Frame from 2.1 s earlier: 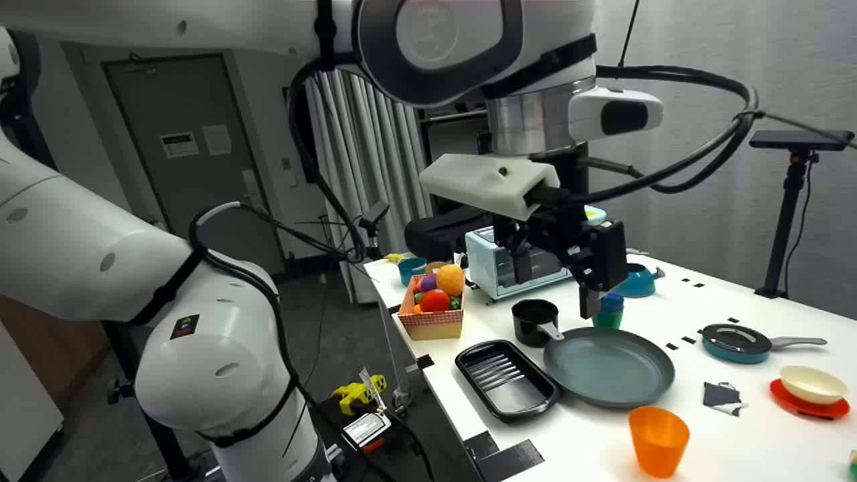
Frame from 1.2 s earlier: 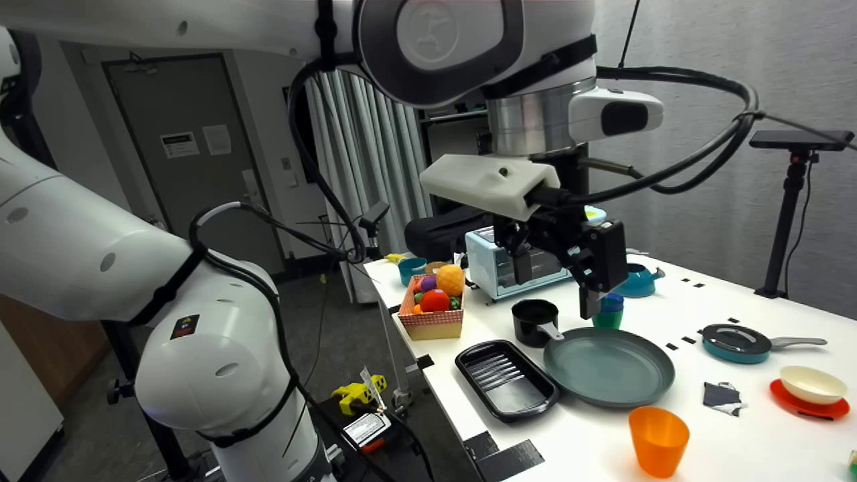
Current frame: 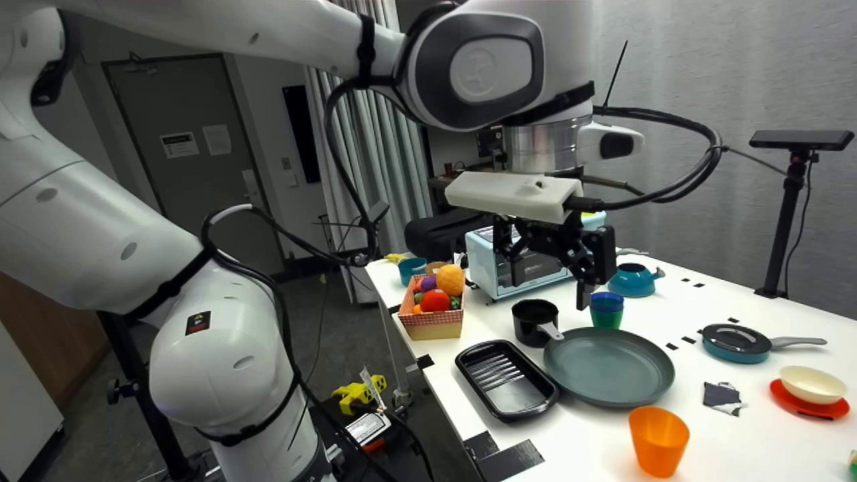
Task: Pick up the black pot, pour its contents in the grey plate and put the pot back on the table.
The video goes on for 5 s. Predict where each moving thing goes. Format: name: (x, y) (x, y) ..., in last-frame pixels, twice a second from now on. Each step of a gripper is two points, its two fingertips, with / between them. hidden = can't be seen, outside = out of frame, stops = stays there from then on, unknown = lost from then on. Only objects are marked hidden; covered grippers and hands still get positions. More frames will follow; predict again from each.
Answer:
gripper: (584, 307)/(524, 286) (568, 288)/(512, 279) (569, 285)/(514, 277) (568, 286)/(513, 278) (578, 291)/(527, 288) (573, 302)/(528, 302) (569, 307)/(527, 307) (568, 310)/(527, 310) (558, 325)/(521, 328) (564, 323)/(530, 331) (562, 329)/(535, 335)

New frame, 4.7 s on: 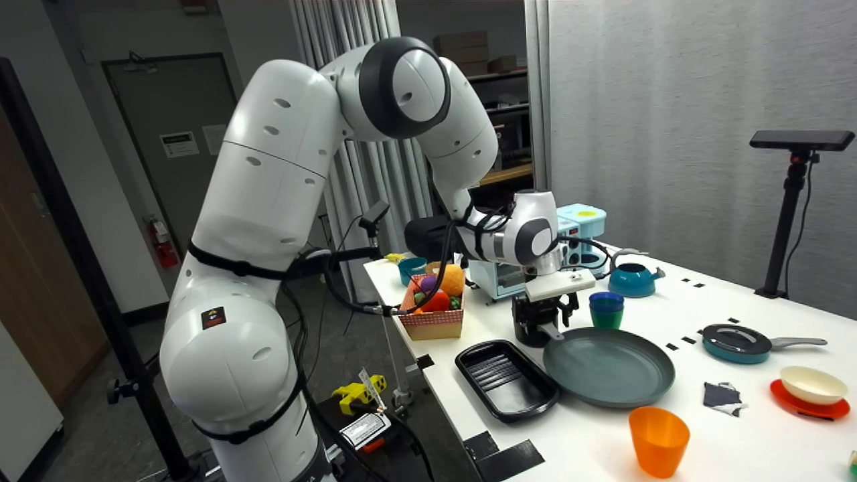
black pot: (536, 323) (536, 323) (538, 321) (540, 308) (542, 297) (543, 309) (544, 320) (554, 316) (569, 306) (572, 302) (570, 295)
gripper: (564, 324)/(530, 332) (562, 330)/(541, 335) (557, 331)/(544, 334) (552, 321)/(538, 323) (560, 305)/(545, 307) (560, 315)/(544, 316) (561, 334)/(544, 330) (551, 331)/(536, 324) (576, 319)/(561, 311) (574, 321)/(563, 308) (565, 314)/(557, 300)

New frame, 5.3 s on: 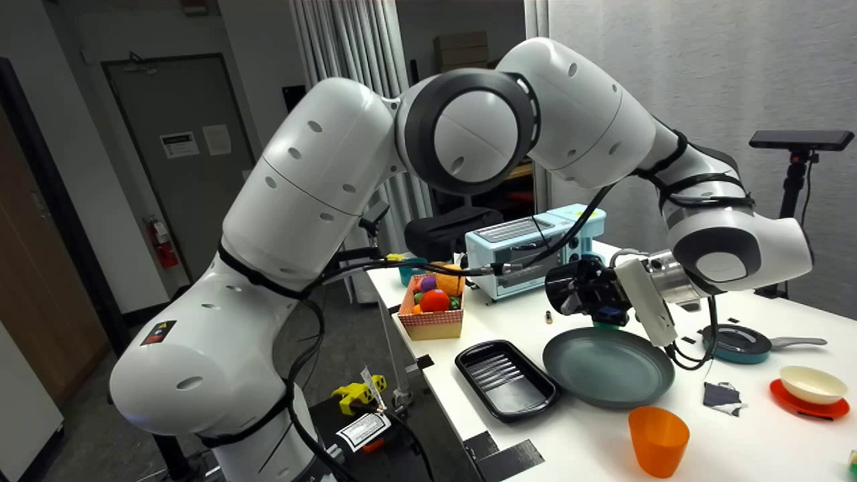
black pot: (569, 291) (571, 283) (572, 268) (577, 256) (576, 248) (575, 244) (576, 243) (577, 242) (576, 256) (574, 271) (573, 287)
yellow toy fry: hidden hidden hidden (593, 278) (624, 346) (643, 387) stops
gripper: (568, 312)/(561, 298) (568, 312)/(563, 296) (564, 297)/(561, 281) (567, 288)/(566, 273) (565, 278)/(565, 263) (562, 269)/(564, 255) (567, 262)/(570, 248) (570, 265)/(573, 251) (571, 278)/(571, 264) (571, 299)/(569, 287) (579, 323)/(574, 313)

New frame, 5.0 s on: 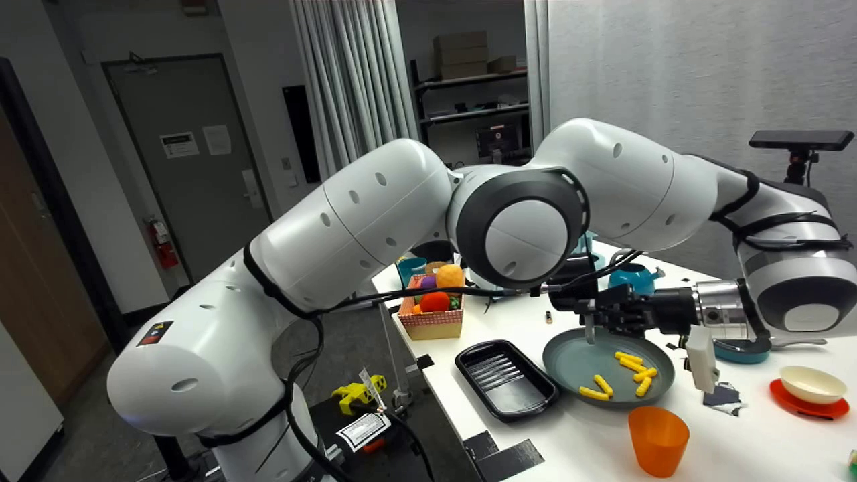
black pot: (573, 287) (588, 303) (610, 312) (627, 319) (626, 300) (598, 240) (569, 257) (540, 273) (527, 290) (530, 308) (533, 316)
gripper: (579, 323)/(574, 313) (601, 341)/(593, 334) (630, 350)/(619, 346) (651, 355)/(638, 354) (655, 343)/(642, 343) (618, 251)/(606, 252) (579, 220)/(566, 221) (557, 267)/(542, 268) (536, 312)/(521, 311) (540, 322)/(526, 321) (552, 332)/(538, 331)

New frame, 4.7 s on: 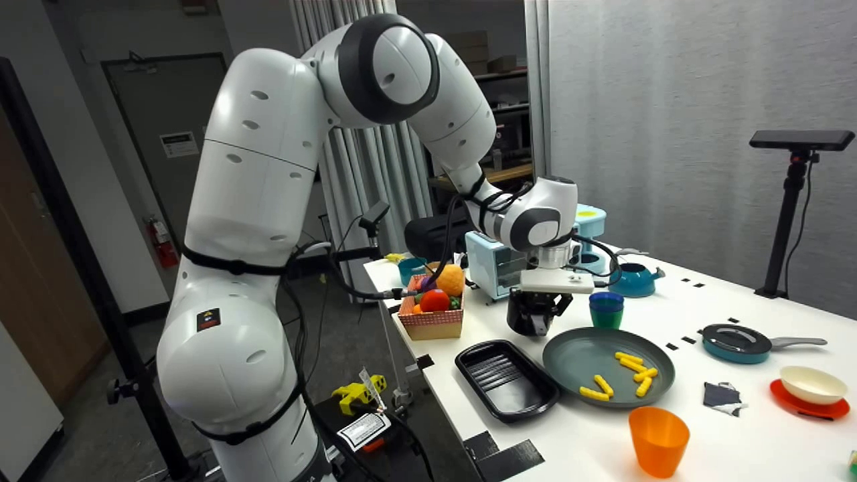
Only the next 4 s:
gripper: (544, 327)/(529, 326) (556, 332)/(541, 331) (569, 329)/(536, 327) (572, 325)/(534, 323) (602, 288)/(561, 286) (640, 255)/(591, 254) (648, 248)/(597, 247) stops

